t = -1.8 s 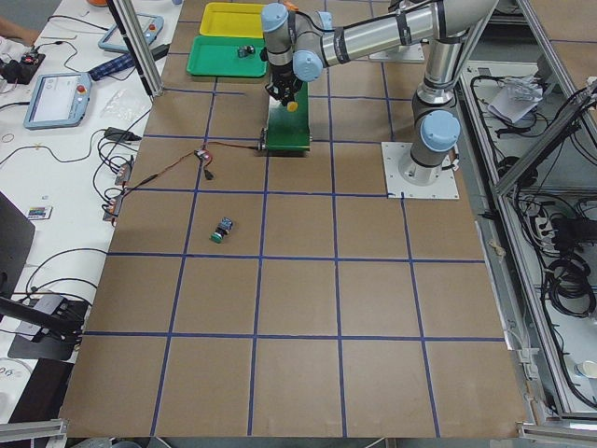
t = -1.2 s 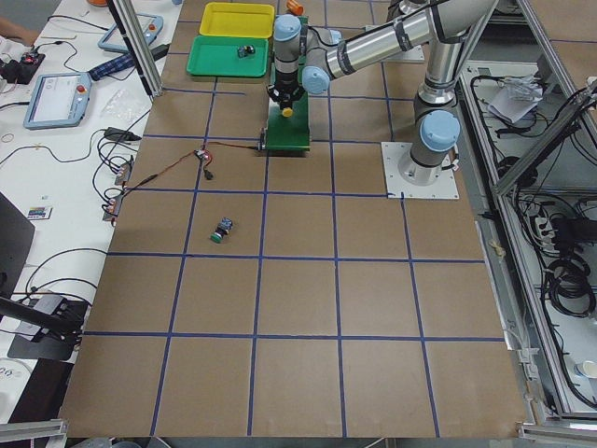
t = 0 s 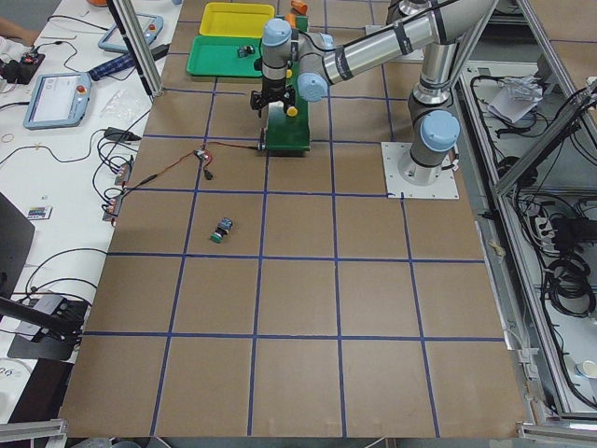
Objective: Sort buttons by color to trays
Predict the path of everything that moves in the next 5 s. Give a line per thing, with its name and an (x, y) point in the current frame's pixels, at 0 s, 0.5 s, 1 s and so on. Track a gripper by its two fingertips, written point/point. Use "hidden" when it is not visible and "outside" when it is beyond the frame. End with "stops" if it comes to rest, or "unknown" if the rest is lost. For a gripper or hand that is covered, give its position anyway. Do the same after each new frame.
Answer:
yellow push button: (291, 107) (291, 104) (291, 100) (291, 96) (291, 93) (292, 89) (292, 86) (292, 83) (292, 80) hidden hidden
green push button: (221, 231) (221, 231) (221, 231) (221, 231) (221, 231) (221, 231) (220, 231) (223, 217) (233, 191) (256, 154) (279, 118)
yellow push button: (286, 70) (286, 67) (286, 63) (286, 60) (286, 57) (286, 54) (286, 51) (287, 48) (287, 46) hidden hidden
orange cylinder: (290, 22) (290, 20) (290, 18) (290, 15) (290, 12) (289, 11) (286, 10) hidden hidden hidden hidden
robot's left gripper: (261, 117)/(284, 113) (235, 144)/(259, 137) (220, 174)/(247, 174) (208, 204)/(235, 208) (208, 226)/(235, 230) (211, 228)/(237, 232) (215, 230)/(234, 232) (221, 223)/(232, 223) (230, 187)/(242, 187) (256, 146)/(266, 144) (278, 117)/(288, 114)
robot's right gripper: outside outside outside outside outside (293, 12)/(293, 0) (293, 24)/(294, 12) (297, 32)/(291, 22) (298, 27)/(285, 21) (297, 30)/(279, 25) (293, 31)/(275, 28)

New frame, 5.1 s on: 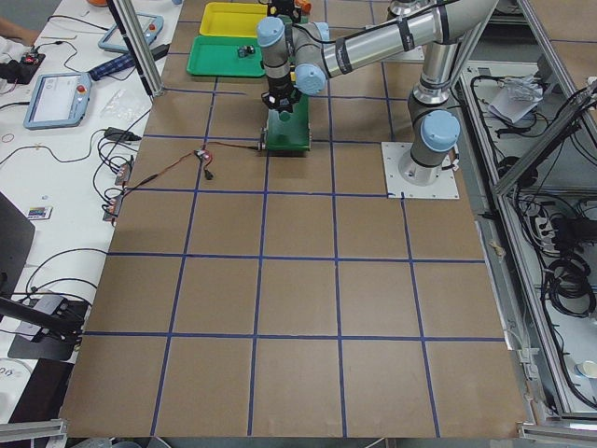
green push button: (284, 111) (284, 113) (285, 116) (286, 115) (286, 112) (286, 109) (286, 106) (286, 102) (287, 98) (287, 95) (287, 91)
yellow push button: hidden hidden (276, 18) (274, 20) (269, 23) (264, 27) stops
robot's left gripper: (281, 115)/(291, 112) (281, 115)/(291, 114) (279, 115)/(293, 114) (273, 110)/(296, 106) (270, 91)/(291, 84) (267, 76)/(284, 62) (280, 73)/(290, 56) (280, 80)/(285, 61) (275, 78)/(279, 59) stops
robot's right gripper: (292, 31)/(275, 28) (290, 35)/(274, 33) (286, 35)/(278, 34) (270, 22)/(261, 21) (265, 18)/(257, 16) (269, 17)/(255, 14) (285, 8)/(266, 5) (300, 22)/(281, 21) (302, 33)/(283, 32) (303, 37)/(283, 36) (303, 41)/(285, 41)

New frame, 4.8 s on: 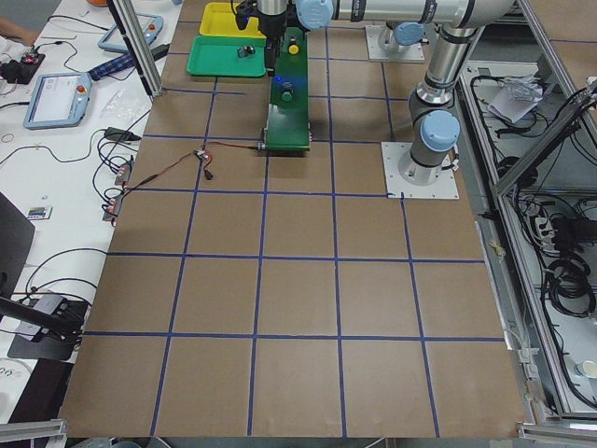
yellow push button: (293, 46) hidden hidden hidden hidden (260, 17) stops
green push button: (287, 92) (287, 89) (287, 86) (287, 82) (287, 79) (287, 76) (287, 73) (287, 70) (287, 67) (287, 64) (287, 61)
robot's right gripper: (303, 40)/(285, 40) (302, 41)/(286, 41) (294, 38)/(287, 38) (273, 15)/(267, 13) (263, 12)/(256, 10) (267, 11)/(254, 8) (276, 2)/outside (294, 18)/(274, 18) (299, 32)/(280, 32) stops

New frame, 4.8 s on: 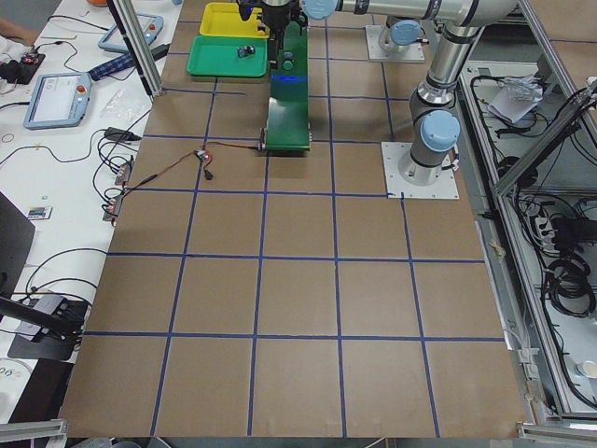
green push button: (287, 62) (287, 59) (287, 56) (288, 53) (288, 50) (288, 47) (288, 45) (288, 43) hidden hidden hidden
robot's right gripper: (300, 36)/(281, 35) (300, 36)/(281, 35) (300, 36)/(281, 35) (299, 37)/(280, 36) (300, 39)/(280, 39) (300, 40)/(280, 40) (300, 41)/(281, 41) (295, 42)/(283, 41) (283, 35)/(274, 34) (261, 27)/(252, 26) (260, 29)/(249, 27)

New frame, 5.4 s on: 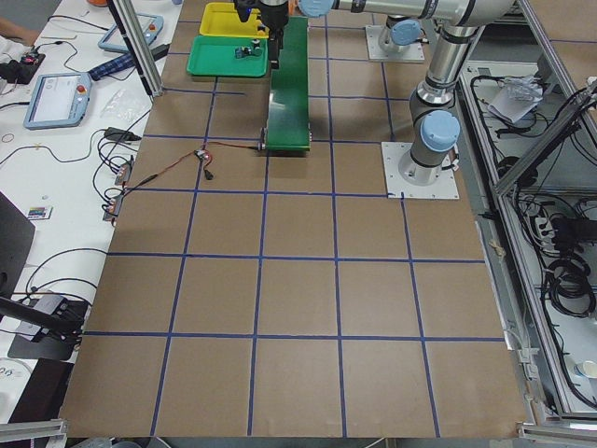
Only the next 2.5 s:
robot's right gripper: (263, 23)/(243, 20) outside outside outside outside outside

